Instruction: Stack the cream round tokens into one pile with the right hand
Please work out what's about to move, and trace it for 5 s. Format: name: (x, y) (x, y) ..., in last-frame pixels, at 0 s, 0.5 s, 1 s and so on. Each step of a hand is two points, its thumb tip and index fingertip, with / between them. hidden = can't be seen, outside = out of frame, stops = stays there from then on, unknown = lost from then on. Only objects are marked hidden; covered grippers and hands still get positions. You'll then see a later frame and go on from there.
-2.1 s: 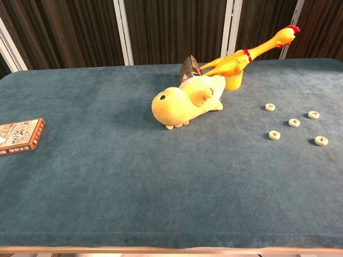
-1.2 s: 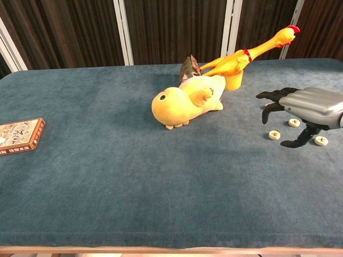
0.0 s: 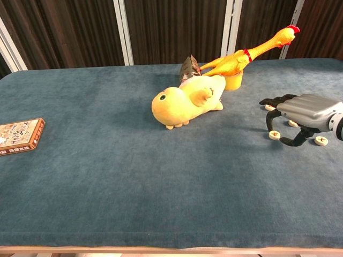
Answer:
cream round token: (274, 135) (280, 125) (295, 116) (301, 117) (297, 120) stops
cream round token: (321, 141) (321, 141) (321, 141) (321, 141) (321, 141) (321, 141) (321, 141) (321, 141) (321, 141) (320, 141) (318, 132)
right robot hand: (280, 139)/(270, 131) (285, 129)/(278, 121) (300, 120)/(293, 112) (306, 121)/(297, 111) (303, 123)/(292, 112) (312, 126)/(292, 103) (335, 148)/(311, 126) (330, 150)/(313, 133) (327, 146)/(315, 133) (325, 145)/(316, 135) (321, 138)/(314, 127)

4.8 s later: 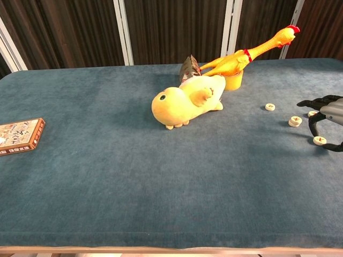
cream round token: (319, 141) (315, 120) (305, 113) (300, 115) (297, 116) stops
right robot hand: (324, 146)/(316, 136) (318, 125)/(311, 115) (309, 118)/(303, 108) (305, 118)/(298, 109) (305, 117)/(296, 107) (308, 117)/(297, 105) (306, 123)/(294, 110) (306, 123)/(294, 111) (319, 121)/(307, 107) (321, 121)/(313, 108) (316, 119)/(310, 111)

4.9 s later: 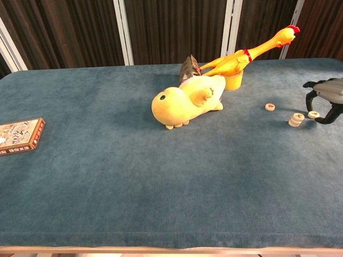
cream round token: (314, 115) (314, 114) (306, 112) (301, 111) (302, 114) stops
right robot hand: (316, 119)/(310, 111) (315, 118)/(311, 110) (309, 116)/(303, 108) (304, 115)/(297, 107) (306, 117)/(295, 105) (301, 106)/(288, 89) (282, 95)/(274, 81) (272, 105)/(266, 94) (271, 112)/(266, 103) stops

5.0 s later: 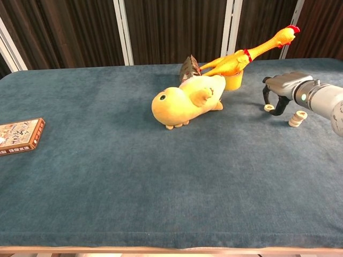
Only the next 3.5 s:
cream round token: (269, 108) (286, 104) (302, 104) (307, 110) (302, 112) stops
right robot hand: (271, 112)/(267, 104) (289, 108)/(284, 100) (306, 109)/(299, 100) (311, 114)/(304, 105) (306, 115)/(297, 106) (309, 112)/(295, 95) (321, 100)/(300, 60) outside

